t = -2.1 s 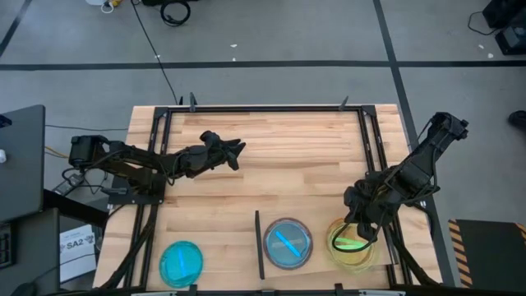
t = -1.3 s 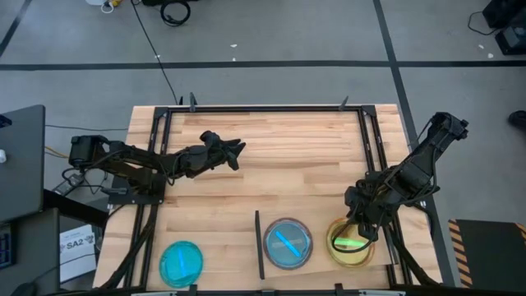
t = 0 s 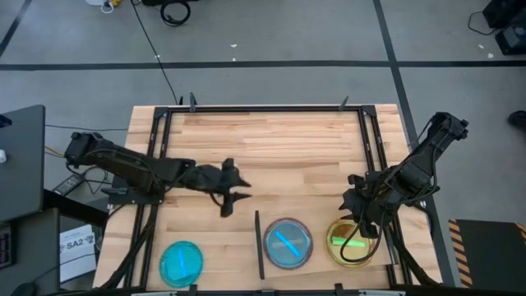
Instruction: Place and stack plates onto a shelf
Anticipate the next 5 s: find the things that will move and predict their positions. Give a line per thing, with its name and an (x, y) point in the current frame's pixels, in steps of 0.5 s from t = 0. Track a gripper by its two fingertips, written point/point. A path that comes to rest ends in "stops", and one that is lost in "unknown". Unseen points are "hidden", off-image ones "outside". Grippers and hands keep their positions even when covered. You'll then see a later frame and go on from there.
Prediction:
teal translucent plate: (181, 264) (181, 264) (181, 264) (181, 264) (181, 264) (183, 264) (186, 263) (187, 265) (190, 267) (191, 269) (205, 264)
robot's left gripper: (253, 184)/(253, 194) (226, 224)/(226, 233) (202, 233)/(201, 243) (196, 239)/(195, 248) (194, 240)/(192, 249) (194, 240)/(192, 247) (194, 240)/(194, 243) (194, 243)/(194, 243) (194, 244)/(194, 244) (192, 245)/(192, 245) (197, 238)/(197, 238)

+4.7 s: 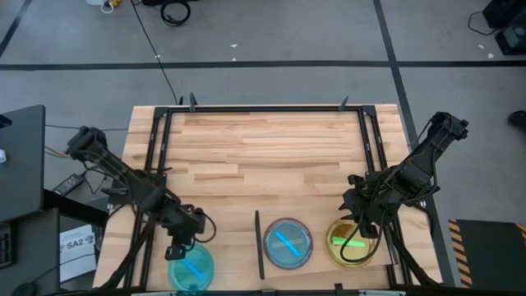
teal translucent plate: (191, 269) (214, 261) (246, 235) (277, 217) (285, 227) (289, 233) (293, 240) (290, 241) stops
robot's left gripper: (191, 245)/(191, 245) (205, 236)/(205, 236) (233, 219)/(233, 219) (260, 205)/(260, 205) (268, 214)/(268, 214) (274, 214)/(274, 215) (278, 221)/(278, 221) (273, 221)/(273, 221) (272, 221)/(273, 222) (276, 215)/(278, 219) (299, 202)/(299, 207)
robot's right gripper: (342, 218)/(340, 210) (342, 218)/(340, 210) (342, 218)/(340, 210) (342, 218)/(340, 210) (342, 218)/(340, 210) (342, 219)/(340, 210) (342, 219)/(340, 210) (341, 219)/(340, 210) (341, 219)/(340, 210) (340, 218)/(339, 209) (320, 209)/(318, 199)

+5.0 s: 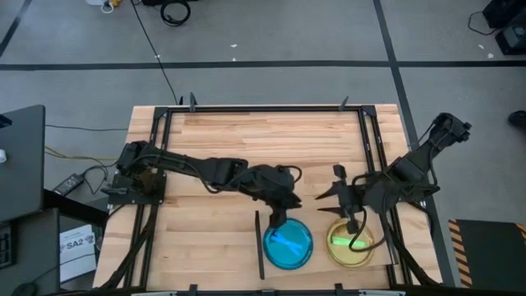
robot's left gripper: (299, 202)/(299, 207) (301, 173)/(301, 179) (289, 161)/(289, 167) (234, 152)/(234, 158) (202, 169)/(201, 175) (191, 167)/(191, 171) (193, 166)/(193, 171) (198, 158)/(199, 163) (202, 158)/(203, 163) (204, 163)/(204, 168) (205, 165)/(205, 170)
robot's right gripper: (320, 209)/(318, 199) (302, 189)/(301, 179) (301, 188)/(301, 178) (324, 170)/(323, 159) (342, 160)/(340, 149) (341, 161)/(339, 151) (341, 161)/(339, 151) (339, 163)/(337, 152) (337, 165)/(336, 155) stops

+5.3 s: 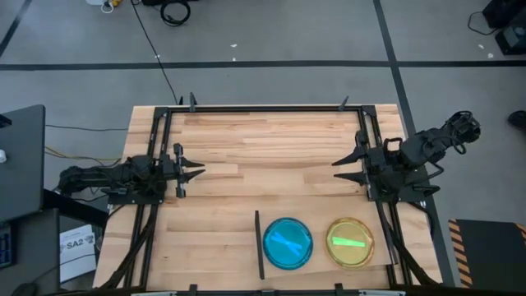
robot's right gripper: (334, 175)/(333, 165) (337, 177)/(335, 168) (344, 175)/(342, 166) (339, 179)/(337, 171) (333, 178)/(331, 170) (330, 169)/(329, 162) (333, 163)/(333, 156) (329, 166)/(329, 159) stops

